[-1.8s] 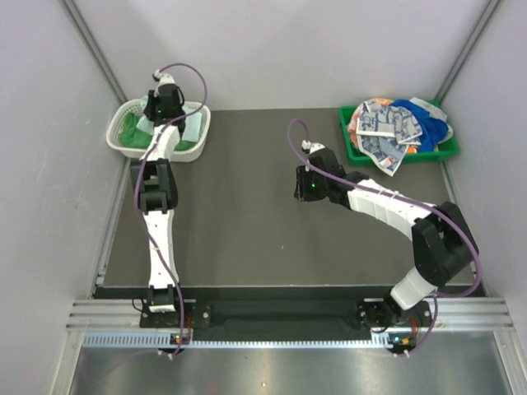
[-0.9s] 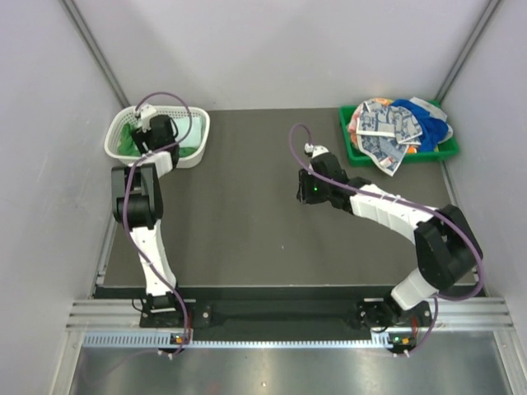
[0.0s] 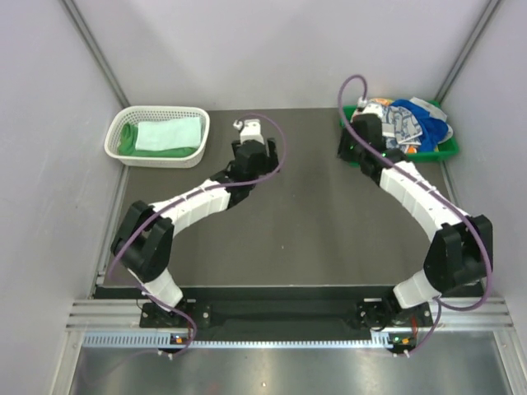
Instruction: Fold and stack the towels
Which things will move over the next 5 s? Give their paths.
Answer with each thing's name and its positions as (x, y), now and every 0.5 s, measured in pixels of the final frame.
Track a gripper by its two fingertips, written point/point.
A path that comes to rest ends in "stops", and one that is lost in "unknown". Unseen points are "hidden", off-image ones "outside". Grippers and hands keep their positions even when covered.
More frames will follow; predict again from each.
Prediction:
blue and white patterned towel: (387, 134) (387, 134) (387, 134) (387, 134) (387, 134) (385, 133) (382, 127) (348, 127) (282, 147) (275, 213) (286, 238)
robot's left gripper: (252, 157)/(274, 155) (243, 175)/(265, 177) (235, 194)/(257, 197) (234, 194)/(256, 197) (233, 194)/(256, 197) (234, 195)/(256, 198) (233, 194)/(255, 198) (230, 192)/(253, 195) (231, 190)/(254, 192) (221, 197)/(241, 194) (233, 224)/(249, 220)
robot's right gripper: (339, 149)/(349, 150) (362, 124)/(375, 126) (365, 131)/(379, 133) (363, 127)/(377, 129) (369, 128)/(372, 128) (378, 116)/(378, 116) (386, 83)/(386, 83) (342, 62)/(342, 62) (297, 70)/(297, 70) (305, 222)/(305, 222) (328, 234)/(341, 235)

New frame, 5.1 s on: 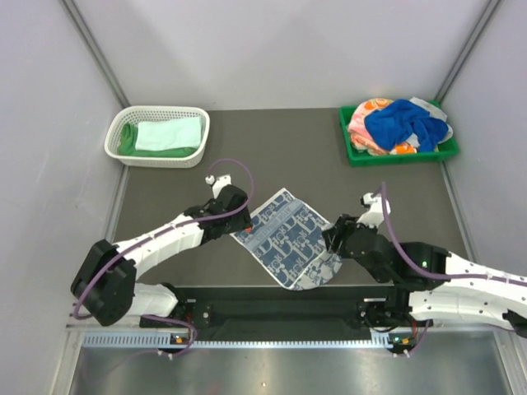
blue and white patterned towel: (288, 241) (296, 245) (303, 249) (305, 249) (305, 248) (302, 232) (296, 197) (287, 182) (285, 184) (291, 177) (299, 169)
robot's left gripper: (234, 225)/(250, 221) (226, 232)/(240, 224) (227, 244)/(238, 233) (231, 237)/(240, 227) (237, 229)/(237, 229) (235, 212)/(235, 212) (238, 159)/(238, 159) (230, 146)/(230, 146) (221, 142)/(221, 142) (219, 137)/(219, 137) (237, 99)/(237, 99)
robot's right gripper: (325, 231)/(340, 232) (311, 188)/(327, 187) (283, 188)/(294, 184) (281, 197)/(293, 191) (283, 193)/(289, 189) (292, 187)/(292, 187) (312, 139)/(312, 139) (326, 136)/(326, 136) (340, 126)/(340, 126) (341, 131)/(341, 131) (332, 90)/(332, 90)

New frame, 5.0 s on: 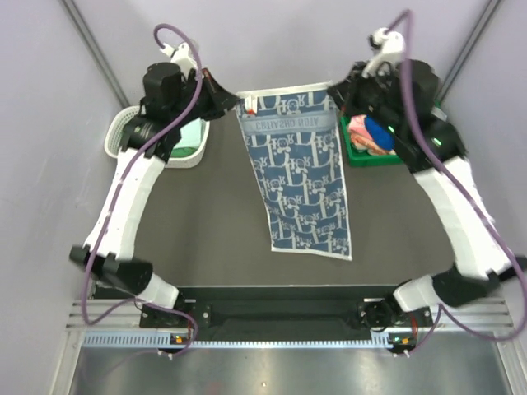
blue and white patterned towel: (300, 168) (295, 177) (294, 182) (294, 178) (294, 180) (295, 194) (296, 205) (296, 207) stops
robot's left gripper: (237, 99)/(237, 99) (249, 123)/(249, 123) (254, 124)/(254, 124) (256, 112)/(256, 112) (255, 115)/(255, 115) (260, 144)/(260, 144) (260, 181)/(260, 181) (259, 180)/(259, 180) (257, 194)/(257, 194) (256, 210)/(256, 210) (251, 219)/(252, 219)
robot's right gripper: (329, 89)/(329, 89) (312, 127)/(312, 127) (321, 111)/(321, 111) (323, 103)/(323, 103) (321, 111)/(321, 111) (331, 140)/(331, 140) (333, 185)/(333, 185) (335, 186)/(335, 186) (332, 204)/(332, 204) (329, 216)/(330, 216) (331, 220)/(336, 221)

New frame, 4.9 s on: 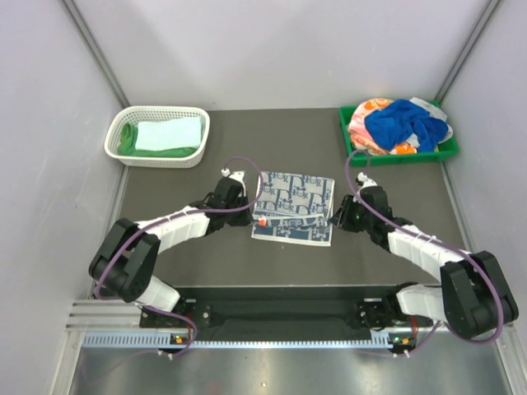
robot's left gripper: (251, 219)/(252, 219) (254, 220)/(254, 220) (254, 225)/(255, 225) (251, 229)/(254, 229) (251, 216)/(256, 216) (262, 216)/(266, 216) (270, 223)/(274, 223) (271, 232)/(275, 233) (267, 224)/(272, 224) (268, 218)/(273, 219) (268, 219)/(273, 219)
robot's right gripper: (331, 220)/(336, 221) (323, 216)/(329, 217) (322, 221)/(328, 221) (322, 224)/(328, 224) (320, 209)/(327, 209) (314, 207)/(320, 207) (314, 210)/(320, 210) (314, 208)/(320, 208) (322, 219)/(328, 219) (325, 228)/(330, 228) (324, 232)/(328, 232)

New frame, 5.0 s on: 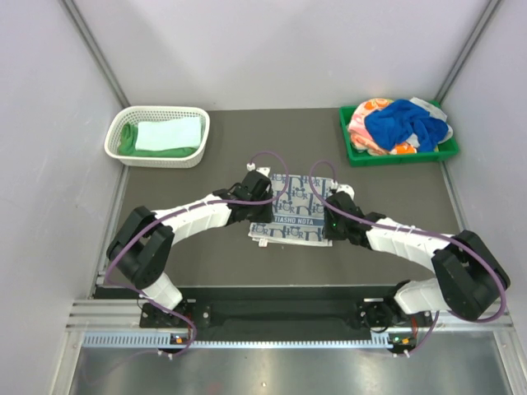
blue and white patterned towel: (292, 210) (292, 210) (292, 210) (292, 210) (293, 210) (294, 210) (293, 212) (289, 216) (279, 222) stops
robot's left gripper: (268, 219)/(273, 219) (268, 218)/(273, 219) (268, 218)/(273, 219) (269, 216)/(273, 217) (268, 216)/(273, 217) (267, 220)/(273, 220) (263, 224)/(266, 224) (246, 239)/(249, 239) (241, 228)/(246, 227) (250, 194)/(254, 193) (262, 192)/(264, 190)
robot's right gripper: (324, 232)/(328, 232) (325, 232)/(329, 232) (326, 234)/(327, 234) (327, 226)/(327, 226) (331, 225)/(331, 225) (331, 233)/(338, 233) (323, 197)/(330, 197) (300, 208)/(306, 207) (285, 218)/(291, 217) (284, 198)/(285, 198) (262, 198)/(262, 198)

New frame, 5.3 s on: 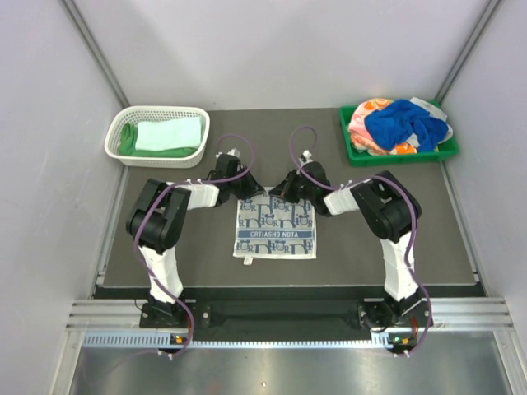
blue and white patterned towel: (276, 223) (276, 223) (276, 223) (276, 223) (276, 223) (276, 223) (276, 223) (276, 223) (276, 221) (275, 205) (275, 194)
robot's left gripper: (261, 191)/(263, 190) (260, 191)/(262, 190) (250, 189)/(253, 188) (233, 189)/(236, 187) (229, 190)/(239, 186) (233, 191)/(245, 187) (238, 189)/(246, 186) (241, 188)/(244, 187) (243, 187)/(243, 187) (244, 159)/(244, 159) (240, 168)/(240, 168)
robot's right gripper: (269, 192)/(269, 192) (288, 190)/(288, 190) (303, 188)/(303, 188) (304, 188)/(304, 188) (310, 169)/(312, 169) (313, 191)/(320, 192) (312, 191)/(319, 191) (309, 190)/(314, 190) (311, 189)/(311, 189) (314, 167)/(314, 167) (313, 173)/(313, 173)

